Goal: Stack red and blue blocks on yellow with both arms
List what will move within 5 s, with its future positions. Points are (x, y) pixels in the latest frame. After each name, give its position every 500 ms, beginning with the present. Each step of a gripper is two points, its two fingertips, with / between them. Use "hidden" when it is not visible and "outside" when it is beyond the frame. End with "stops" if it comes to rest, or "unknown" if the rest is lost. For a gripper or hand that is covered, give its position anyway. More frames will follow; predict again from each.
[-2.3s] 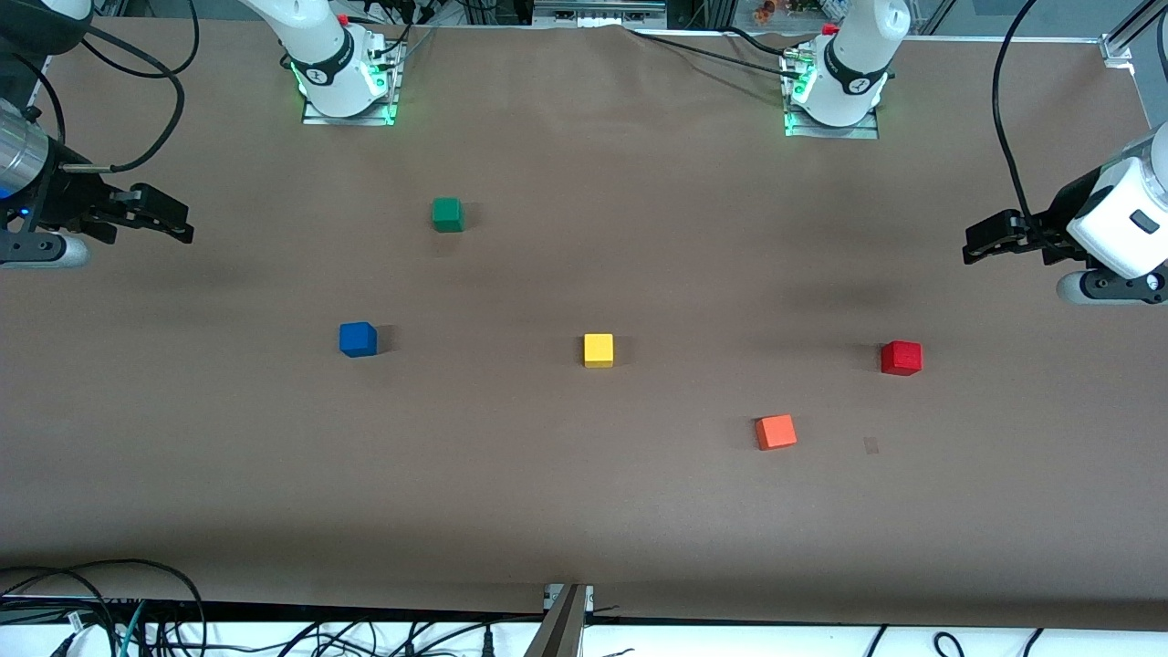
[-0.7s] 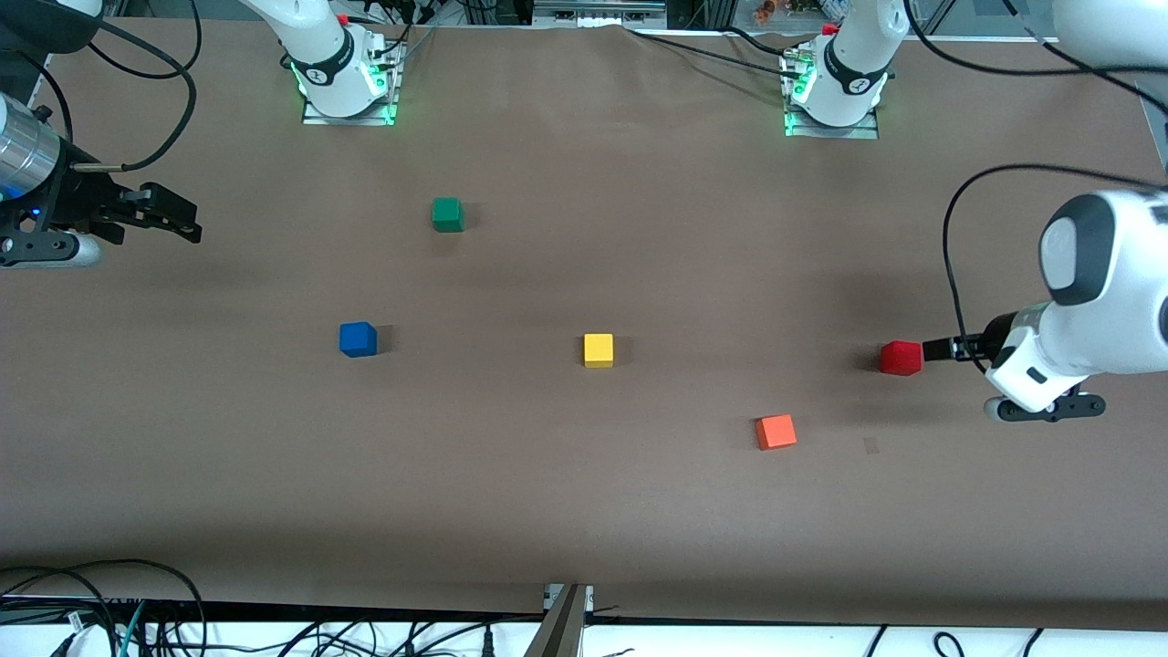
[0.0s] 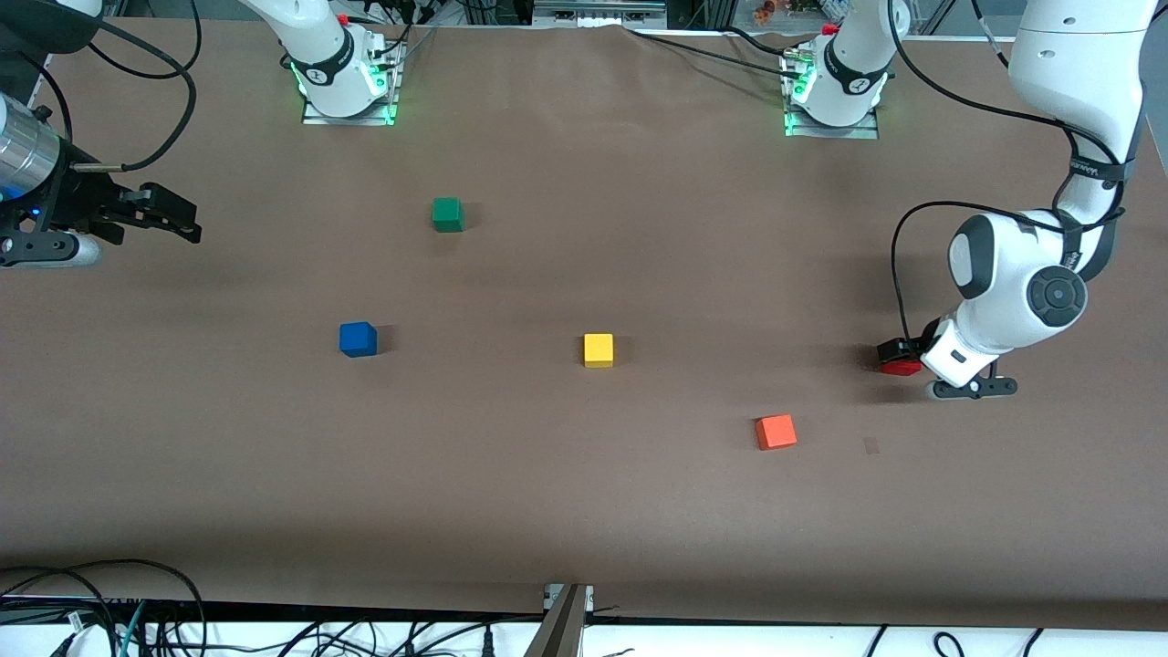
red block: (902, 358) (902, 358) (902, 358) (896, 362) (835, 365) (699, 346) (609, 329) (601, 330) (599, 334) stops
robot's left gripper: (884, 360)/(933, 357) (882, 355)/(931, 359) (884, 357)/(923, 360) (892, 364)/(921, 366) (841, 371)/(873, 376) (667, 332)/(699, 336) (597, 323)/(627, 326) (586, 319)/(615, 321) (585, 331)/(615, 331) (580, 338)/(610, 339) (582, 341)/(616, 341)
robot's right gripper: (124, 238)/(195, 237) (126, 240)/(197, 239) (127, 240)/(197, 239) (124, 242)/(195, 242) (152, 275)/(219, 270) (219, 330)/(276, 323) (294, 370)/(346, 360) (315, 357)/(362, 350) (325, 344)/(370, 337) (325, 338)/(371, 332) (334, 338)/(370, 333)

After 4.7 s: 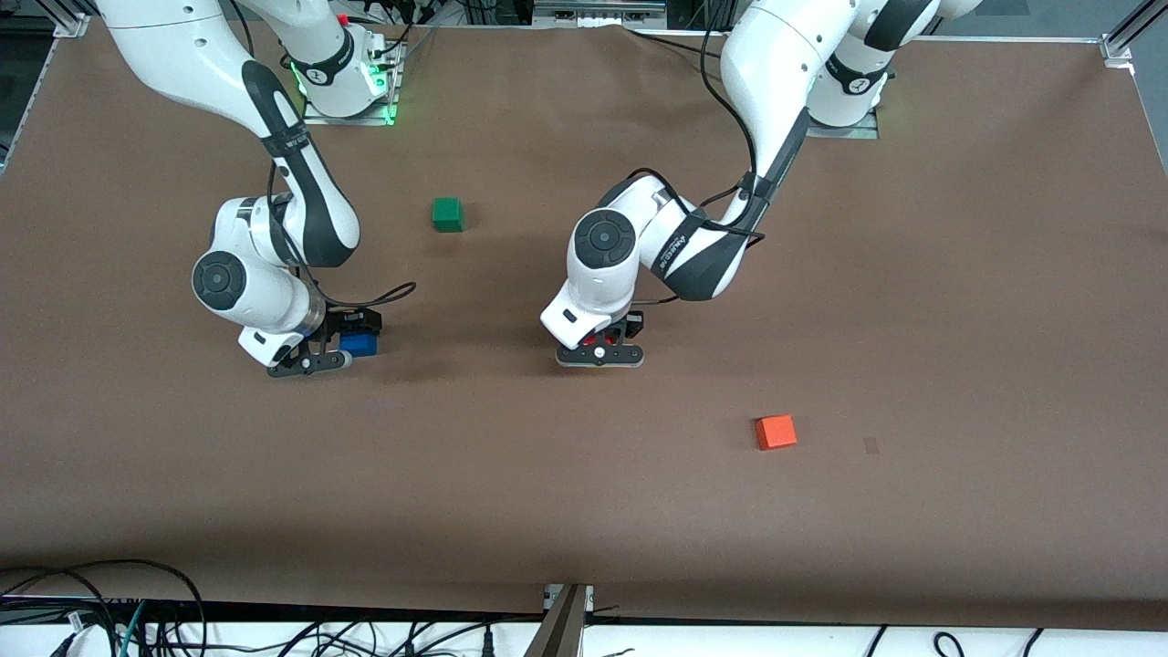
blue block: (358, 339) (358, 339) (353, 346) (413, 336) (500, 322) (580, 312) hidden hidden hidden hidden hidden
robot's left gripper: (580, 338)/(610, 339) (581, 345)/(625, 344) (619, 358)/(674, 354) (818, 385)/(884, 380) (968, 367)/(1035, 353) (997, 280)/(1067, 272) (976, 275)/(1046, 269) (985, 278)/(1055, 271) stops
robot's right gripper: (328, 337)/(372, 331) (336, 339)/(369, 334) (335, 346)/(363, 341) (342, 343)/(374, 338) (488, 317)/(521, 315) (566, 311)/(598, 310) (579, 317)/(611, 315) stops

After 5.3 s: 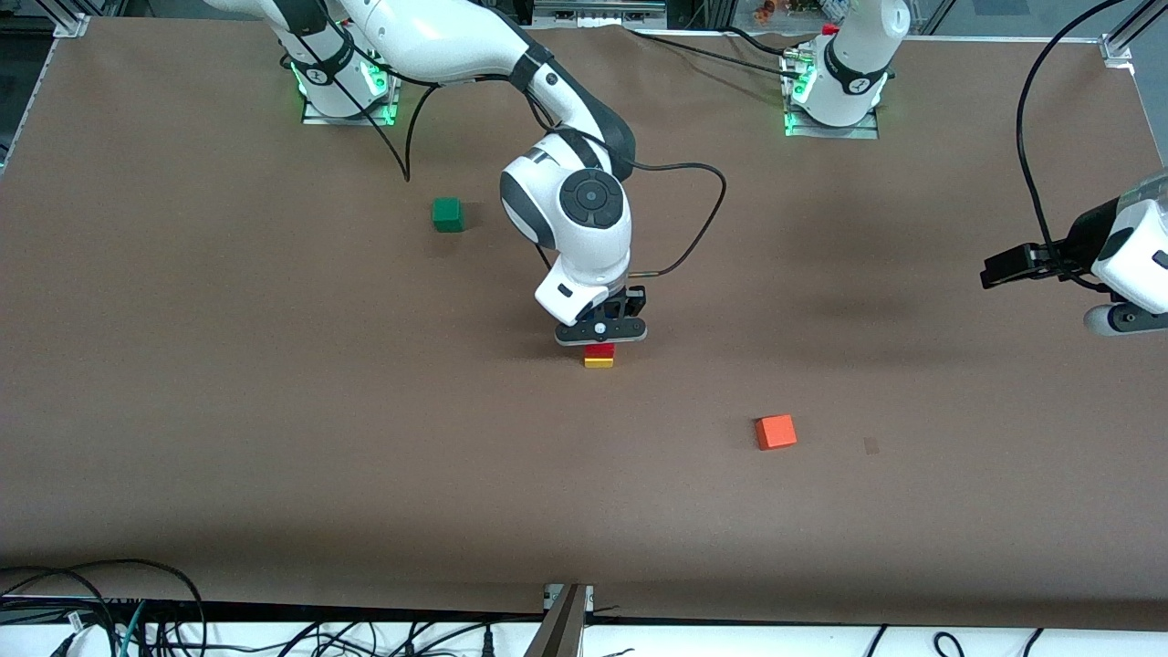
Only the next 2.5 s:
robot's right gripper: (582, 324)/(615, 322) (563, 325)/(617, 323) (420, 336)/(483, 349) (246, 310)/(308, 329) (123, 240)/(183, 254) (143, 214)/(209, 222)

